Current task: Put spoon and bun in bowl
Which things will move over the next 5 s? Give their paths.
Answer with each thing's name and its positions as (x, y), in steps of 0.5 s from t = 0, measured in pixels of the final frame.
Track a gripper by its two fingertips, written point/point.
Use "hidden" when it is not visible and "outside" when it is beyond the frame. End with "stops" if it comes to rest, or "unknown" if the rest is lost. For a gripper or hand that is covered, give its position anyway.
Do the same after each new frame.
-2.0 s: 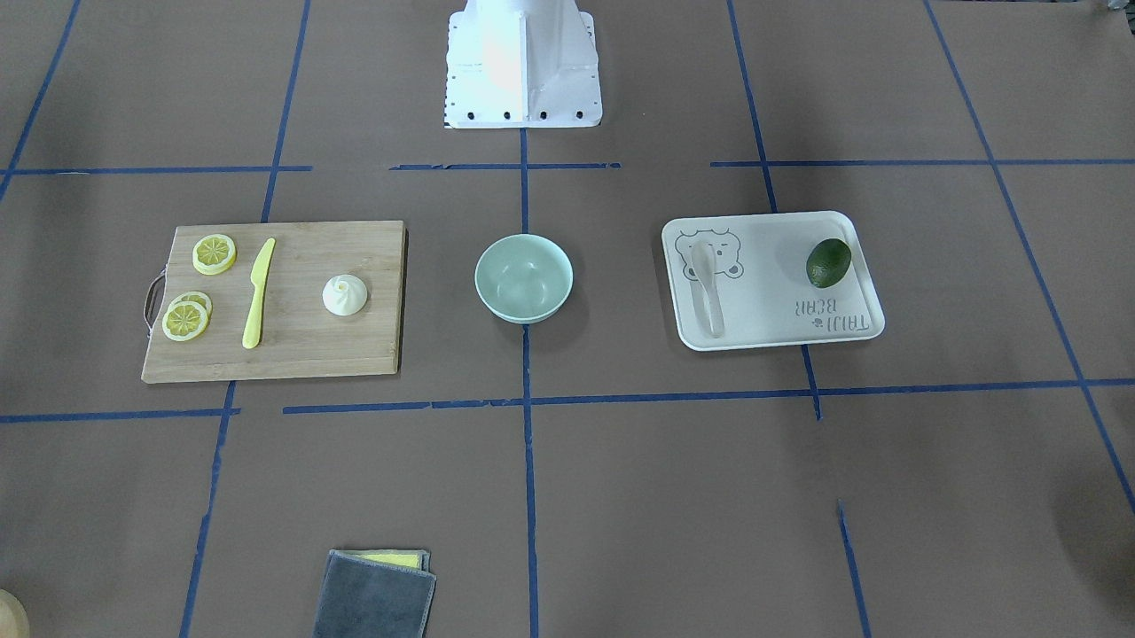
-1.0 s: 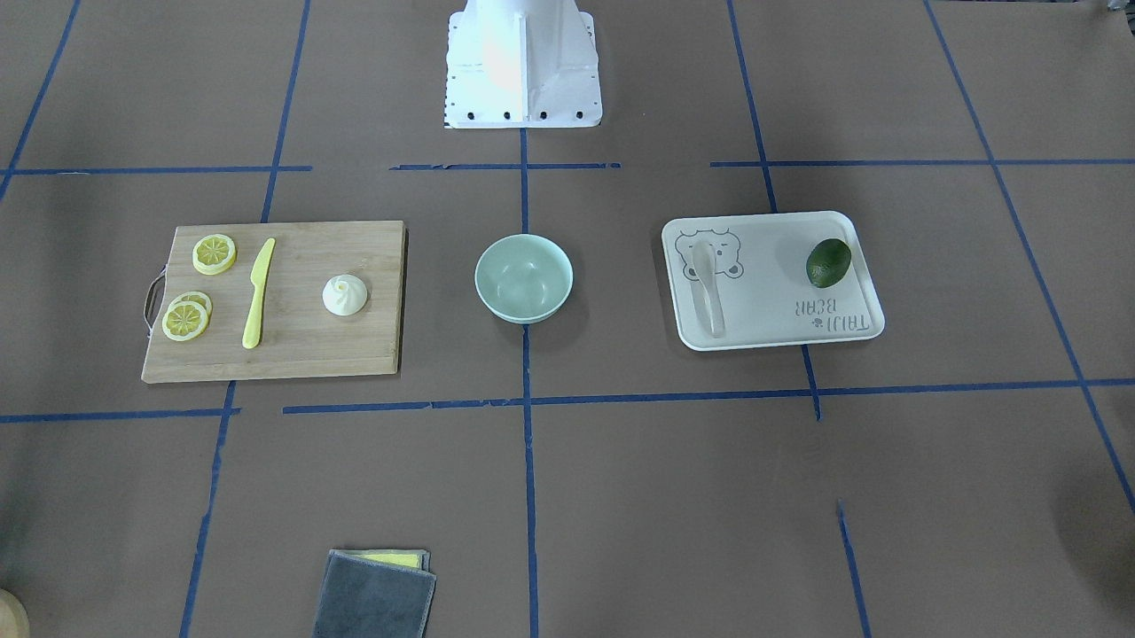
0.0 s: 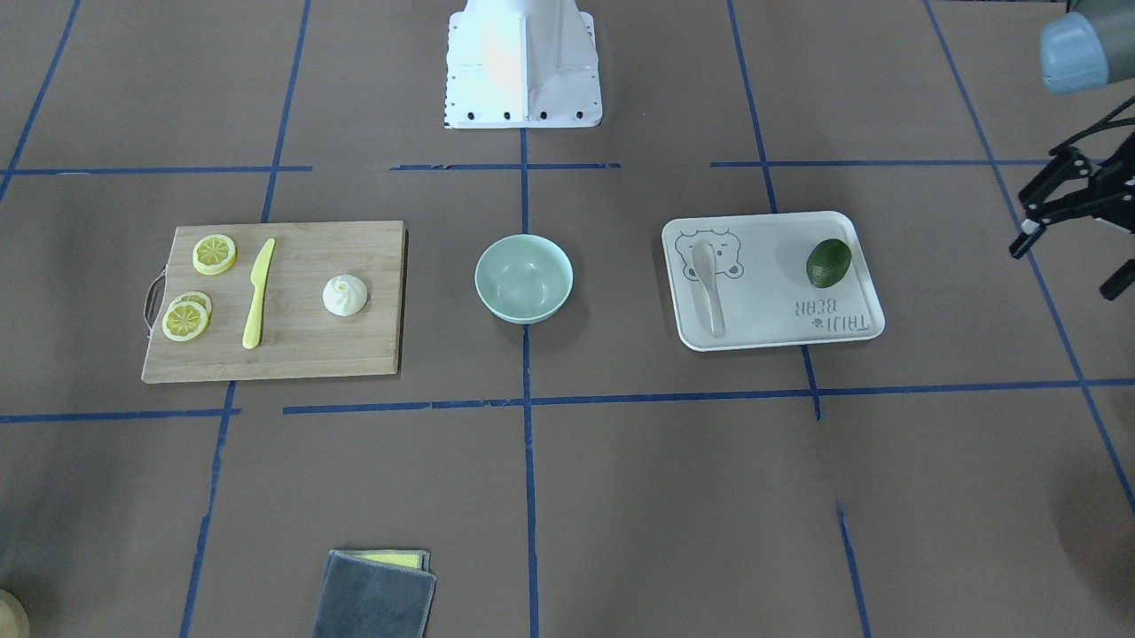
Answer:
white spoon: (708, 285) (708, 285) (708, 285) (708, 285) (708, 285) (708, 285) (708, 285) (681, 279) (621, 270) (543, 292) (535, 299)
robot's left gripper: (1103, 293)/(1018, 256) (923, 286)/(851, 260) (814, 283)/(756, 275) (756, 298)/(715, 297) (740, 304)/(702, 304) (726, 307)/(709, 307) (720, 305)/(711, 305) (713, 293)/(704, 294) (629, 289)/(620, 292) (555, 298)/(546, 303) (593, 266)/(543, 277)

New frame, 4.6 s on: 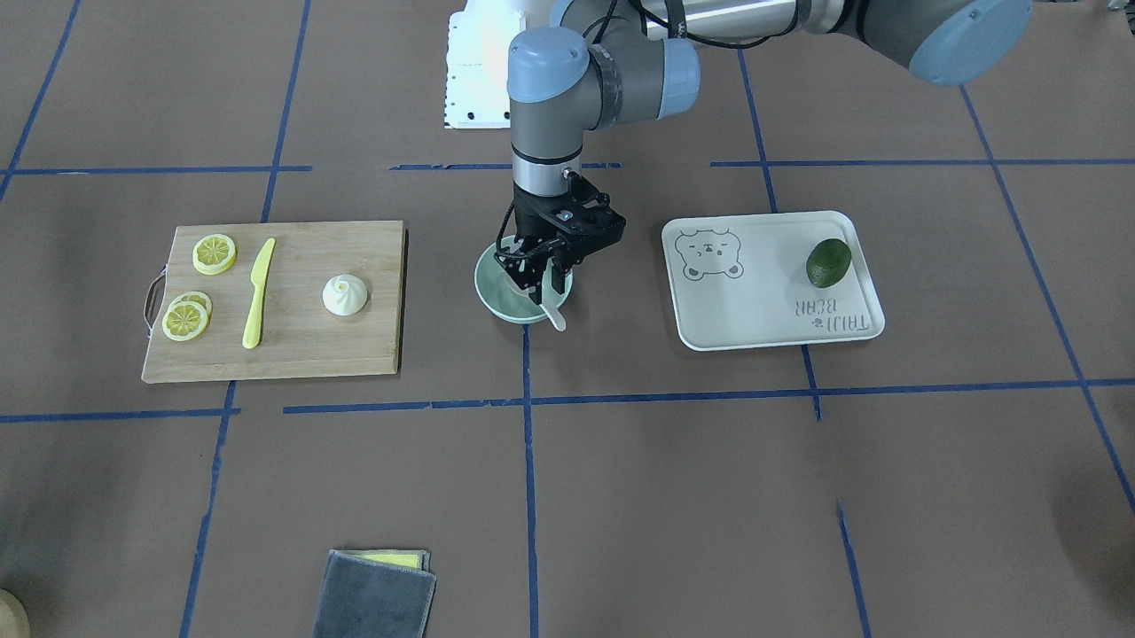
white bun: (344, 294) (344, 294) (344, 294) (344, 294) (344, 294) (344, 294) (345, 295) (347, 296) (373, 291) (442, 276) (507, 262)
robot's left gripper: (555, 295)/(542, 301) (619, 257)/(557, 263) (812, 284)/(736, 266) outside/(1096, 275) outside outside outside stops
robot's right gripper: outside outside (9, 248)/outside (212, 246)/(132, 277) (318, 233)/(246, 255) (338, 250)/(273, 265) (355, 269)/(298, 281) (361, 280)/(314, 289) (363, 283)/(353, 285) (458, 262)/(450, 263) (530, 256)/(508, 258)

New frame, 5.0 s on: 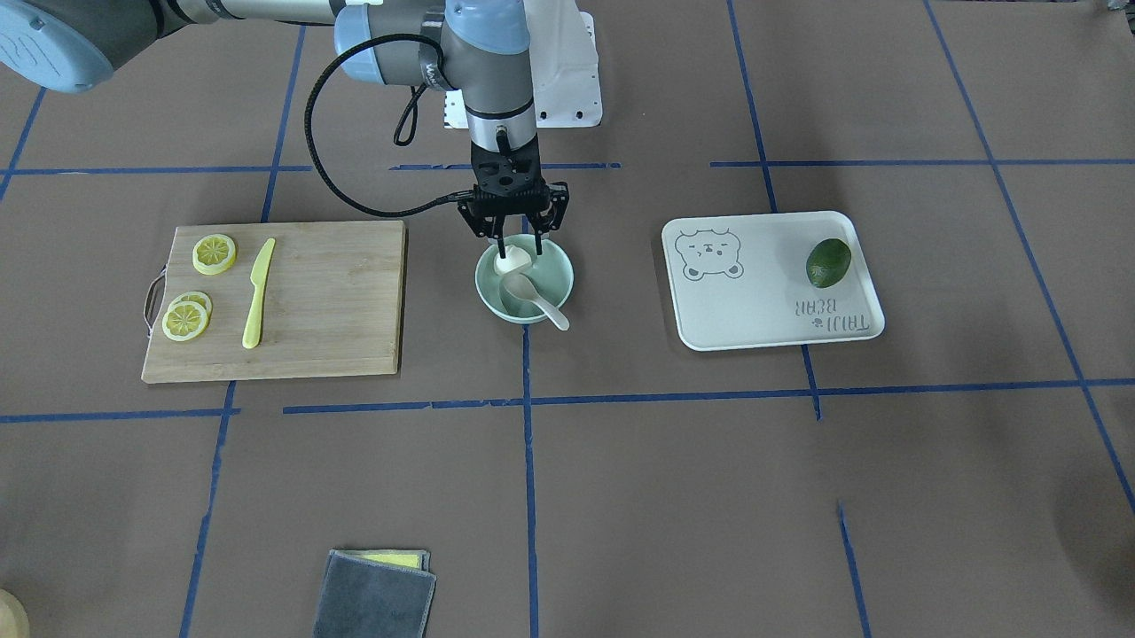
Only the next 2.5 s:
robot's right gripper: (533, 256)/(507, 258) (511, 255)/(445, 265) (335, 308)/(258, 331) (43, 315)/outside outside outside

